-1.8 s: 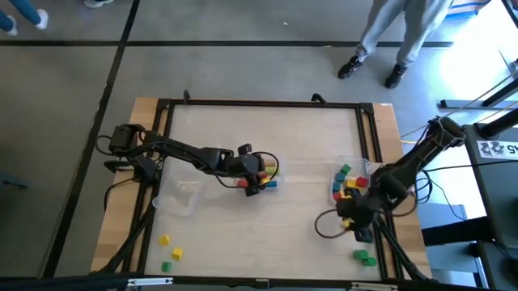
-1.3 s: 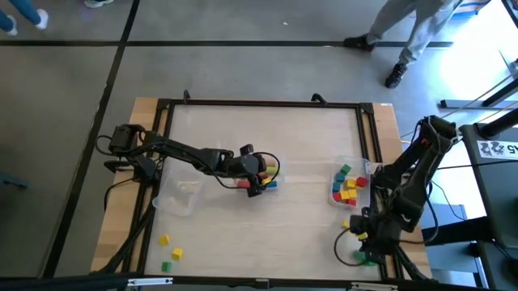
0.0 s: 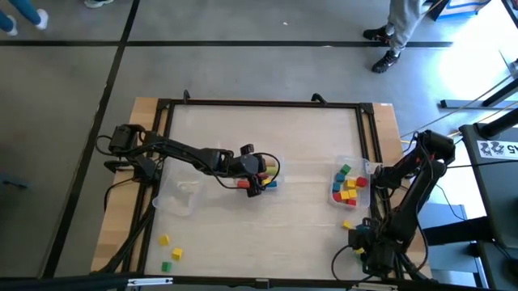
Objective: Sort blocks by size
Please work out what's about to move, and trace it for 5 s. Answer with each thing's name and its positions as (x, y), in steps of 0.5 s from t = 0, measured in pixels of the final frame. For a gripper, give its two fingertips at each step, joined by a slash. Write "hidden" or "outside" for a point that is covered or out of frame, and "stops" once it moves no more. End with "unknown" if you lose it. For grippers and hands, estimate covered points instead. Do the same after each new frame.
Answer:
green cylinder block: hidden hidden hidden hidden hidden hidden (295, 197) (274, 178) (266, 169) (275, 172) (277, 173)
robot's left gripper: (266, 165)/(268, 176) (266, 165)/(268, 176) (266, 165)/(268, 176) (266, 165)/(268, 176) (266, 166)/(268, 176) (255, 166)/(257, 178) (234, 176)/(236, 188) (233, 185)/(235, 196) stops
robot's right gripper: (362, 258)/(362, 247) (367, 255)/(367, 245) (373, 255)/(373, 245) (370, 253)/(369, 246) (351, 245)/(350, 237) (325, 223)/(323, 215) (293, 201)/(292, 193) (268, 176)/(268, 169) (263, 172)/(263, 162) (266, 194)/(263, 177) (309, 242)/(301, 224)

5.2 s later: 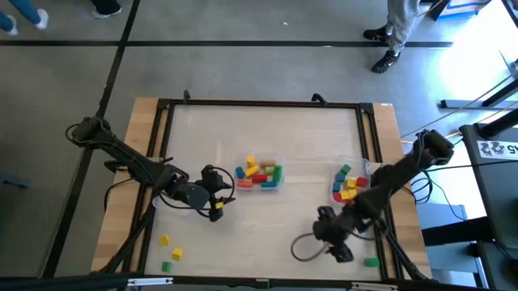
green cylinder block: (371, 262) hidden hidden hidden hidden hidden hidden (274, 200) (264, 187) (252, 171) (242, 166)
robot's left gripper: (233, 187)/(235, 198) (233, 185)/(236, 196) (233, 185)/(236, 196) (233, 185)/(236, 196) (233, 185)/(236, 196) (233, 185)/(235, 196) (233, 183)/(236, 194) (233, 183)/(236, 194) (234, 177)/(237, 188) (234, 176)/(237, 187) (222, 181)/(227, 191)
robot's right gripper: (326, 253)/(320, 236) (359, 265)/(356, 247) (374, 268)/(371, 250) (374, 267)/(372, 249) (374, 259)/(372, 249) (363, 269)/(362, 260) (325, 249)/(323, 241) (286, 212)/(283, 205) (262, 177)/(259, 170) (254, 170)/(252, 161) (255, 173)/(251, 159)

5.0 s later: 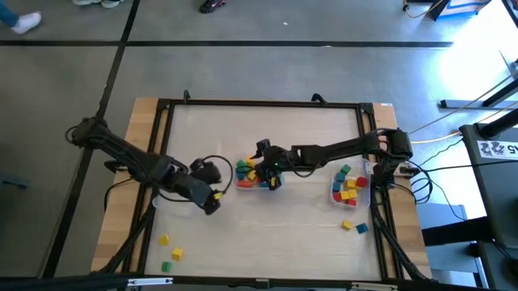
robot's left gripper: (222, 181)/(227, 191) (190, 216)/(199, 221) (175, 232)/(186, 235) (168, 231)/(178, 236) (158, 235)/(170, 238) (162, 235)/(172, 240) (161, 234)/(167, 243) (163, 236)/(165, 248) (170, 234)/(172, 245) (177, 232)/(181, 242) (162, 239)/(171, 245)

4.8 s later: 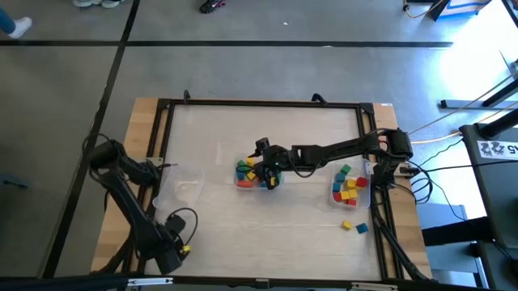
robot's left gripper: (166, 238)/(174, 246) (156, 239)/(166, 245) (156, 238)/(166, 244) (161, 239)/(170, 246) (170, 240)/(179, 246) (168, 243)/(178, 246) (173, 246)/(183, 249) (174, 242)/(180, 246) (183, 230)/(188, 234) (179, 195)/(185, 198) (178, 191)/(185, 196)

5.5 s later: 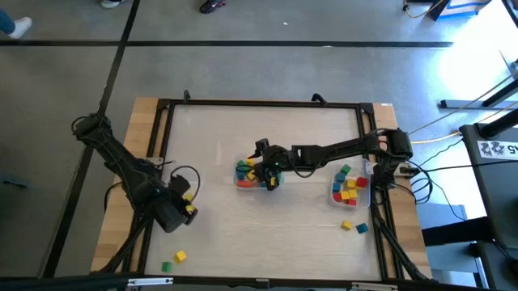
yellow cube: (180, 256) (180, 256) hidden hidden hidden (180, 255) (180, 255) hidden (187, 237) (184, 220) (181, 203)
robot's left gripper: (184, 200)/(190, 205) (194, 232)/(198, 239) (190, 235)/(193, 243) (189, 234)/(193, 242) (181, 245)/(186, 257) (176, 250)/(181, 261) (177, 249)/(180, 257) (179, 249)/(183, 255) (188, 237)/(191, 243) (184, 207)/(189, 213) (175, 190)/(180, 196)

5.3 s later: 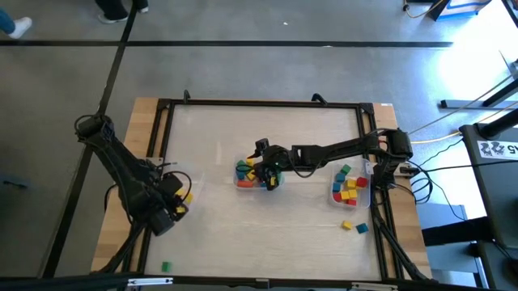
yellow cube: (188, 197) hidden hidden hidden hidden (181, 207) stops
robot's left gripper: (175, 190)/(180, 195) (176, 188)/(184, 198) (189, 198)/(190, 212) (186, 234)/(182, 248) (173, 253)/(171, 267) (171, 258)/(169, 272) (167, 260)/(166, 274) (167, 260)/(166, 269) (170, 253)/(169, 261) (183, 208)/(185, 215) (180, 183)/(184, 189)

